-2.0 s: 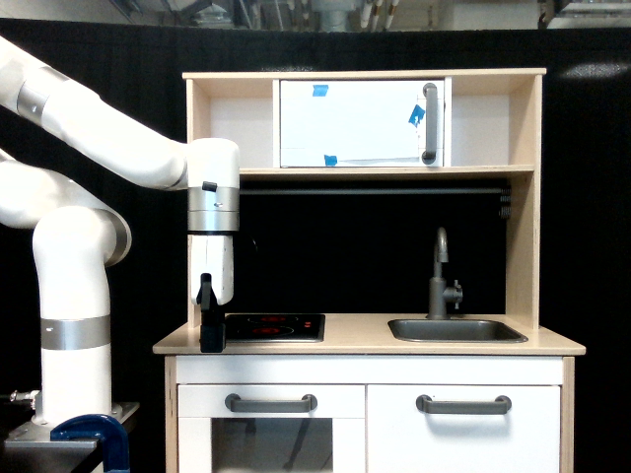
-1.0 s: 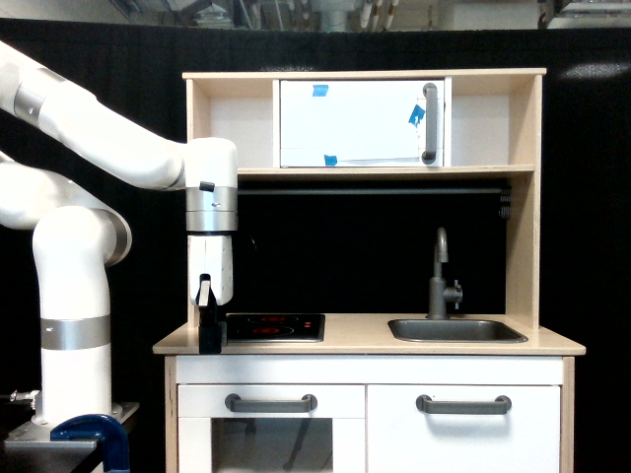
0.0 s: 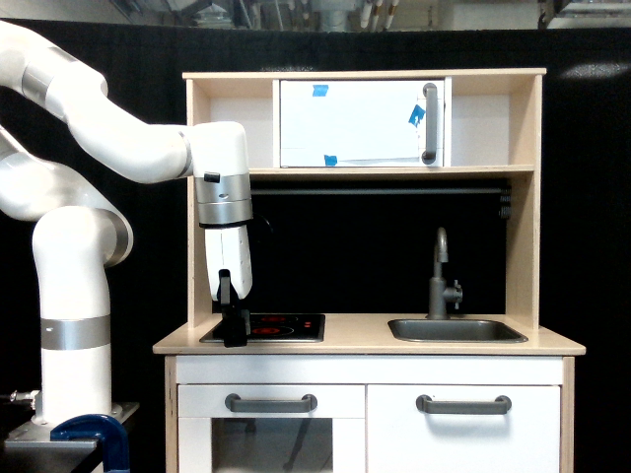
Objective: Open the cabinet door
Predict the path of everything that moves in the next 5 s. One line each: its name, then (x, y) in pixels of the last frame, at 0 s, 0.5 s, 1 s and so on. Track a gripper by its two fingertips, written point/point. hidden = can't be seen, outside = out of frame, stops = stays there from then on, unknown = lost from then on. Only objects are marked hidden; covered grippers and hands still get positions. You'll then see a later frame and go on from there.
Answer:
gripper: (241, 324)/(234, 343) (273, 320)/(275, 343) (316, 310)/(325, 335) (353, 311)/(365, 338) (397, 303)/(409, 332) (432, 305)/(450, 338) (454, 307)/(478, 341) (452, 307)/(472, 340) (447, 308)/(464, 341) (446, 317)/(462, 350) (450, 335)/(466, 370)

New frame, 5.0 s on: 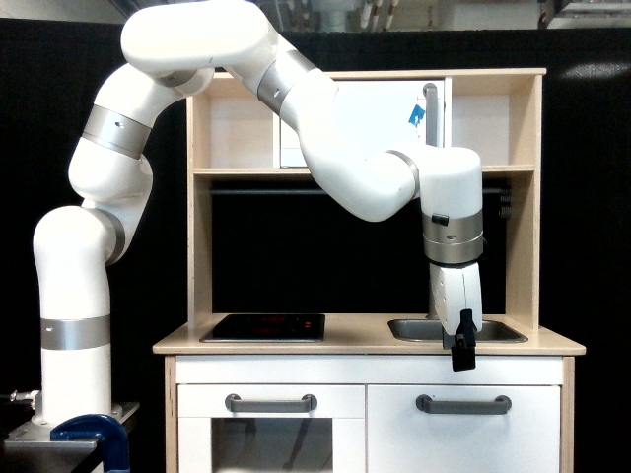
gripper: (450, 335)/(466, 370) (452, 354)/(468, 390) (455, 365)/(471, 401) (449, 374)/(465, 410) (443, 383)/(458, 419) (446, 386)/(461, 422) (447, 389)/(462, 425) (447, 389)/(461, 425) (447, 389)/(462, 425) (453, 409)/(456, 416) (454, 413)/(454, 413)

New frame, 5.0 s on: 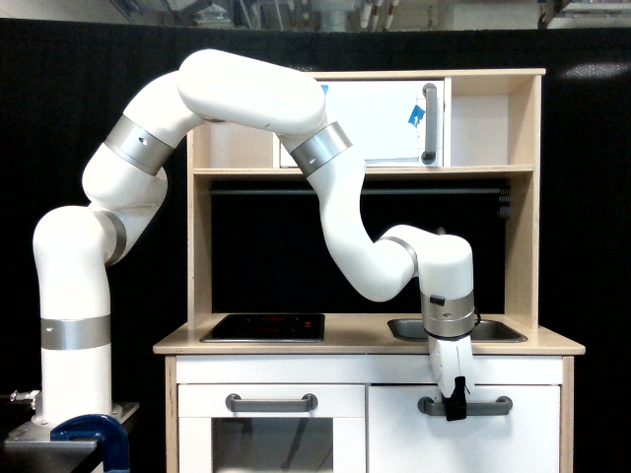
white cabinet door with gray handle: (464, 430) (465, 431) (467, 432) (470, 433) (475, 434) (481, 435) (486, 435) (489, 436) (492, 437) (495, 438) (487, 436)
gripper: (454, 413)/(454, 413) (455, 412)/(455, 412) (458, 415)/(458, 415) (465, 418)/(465, 418) (473, 422)/(473, 422) (483, 427)/(483, 427) (490, 428)/(490, 428) (496, 429)/(496, 429) (502, 430)/(502, 430) (495, 408)/(511, 441) (494, 401)/(515, 442)

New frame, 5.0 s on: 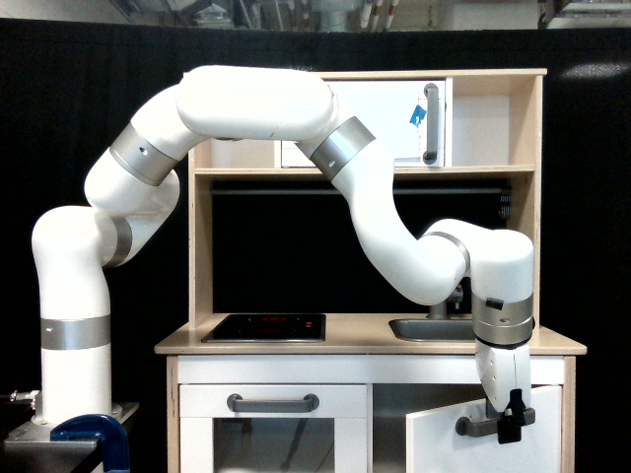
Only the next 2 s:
gripper: (494, 401)/(515, 442) (496, 386)/(517, 426) (492, 364)/(513, 402) (489, 339)/(510, 376) (486, 316)/(506, 351)

